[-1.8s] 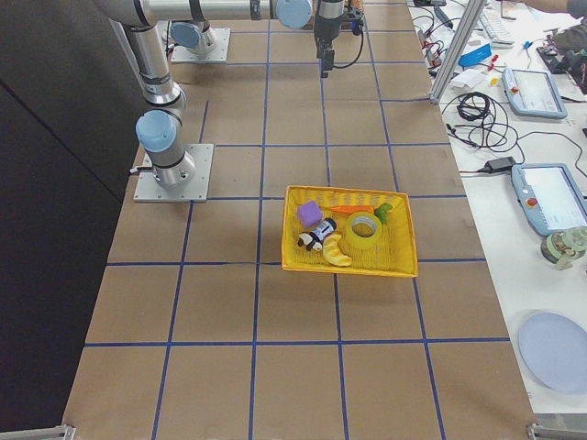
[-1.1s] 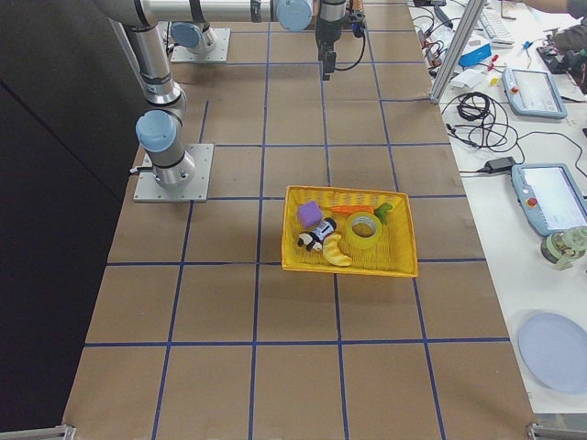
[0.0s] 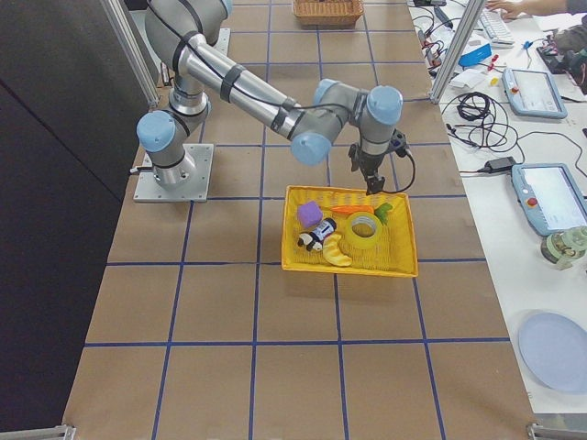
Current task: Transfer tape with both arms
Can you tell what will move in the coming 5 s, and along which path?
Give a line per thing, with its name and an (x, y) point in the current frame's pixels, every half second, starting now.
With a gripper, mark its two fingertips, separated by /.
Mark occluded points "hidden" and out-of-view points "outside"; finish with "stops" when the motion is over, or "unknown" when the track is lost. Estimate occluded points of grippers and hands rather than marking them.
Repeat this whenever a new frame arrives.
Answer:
yellow tape roll: (363, 230) (363, 230) (363, 230) (363, 230) (351, 183) (338, 135) (324, 98) (312, 92) (307, 92) (302, 91) (300, 91)
right gripper: (372, 194)/(371, 188) (369, 206)/(368, 199) (366, 217)/(365, 210) (363, 229)/(362, 222) (351, 180)/(350, 174) (338, 130)/(337, 125) (324, 92)/(324, 87) (316, 85)/(315, 80) (322, 82)/(321, 77) (327, 80)/(326, 74) (327, 82)/(326, 76)

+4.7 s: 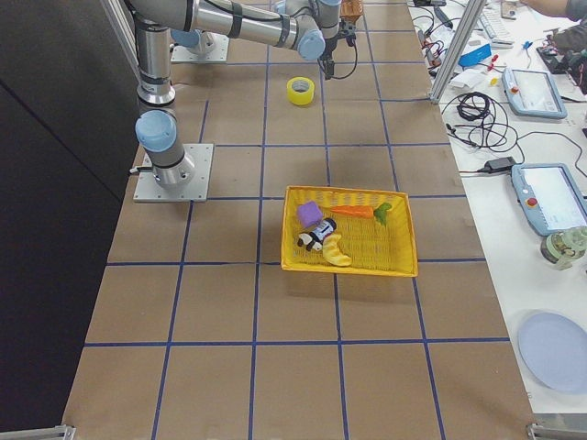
yellow tape roll: (300, 91) (300, 91) (300, 91) (309, 75) (319, 58) (328, 41) (331, 24) (334, 7) stops
right gripper: (329, 79)/(328, 72) (326, 84)/(325, 78) (323, 89)/(322, 83) (320, 91)/(319, 84) (316, 92)/(316, 85) stops
left gripper: outside outside (303, 88)/(303, 82) (310, 72)/(310, 66) (319, 54)/(319, 49) (327, 36)/(327, 32) (330, 19)/(330, 15) (332, 4)/(332, 0) outside outside outside

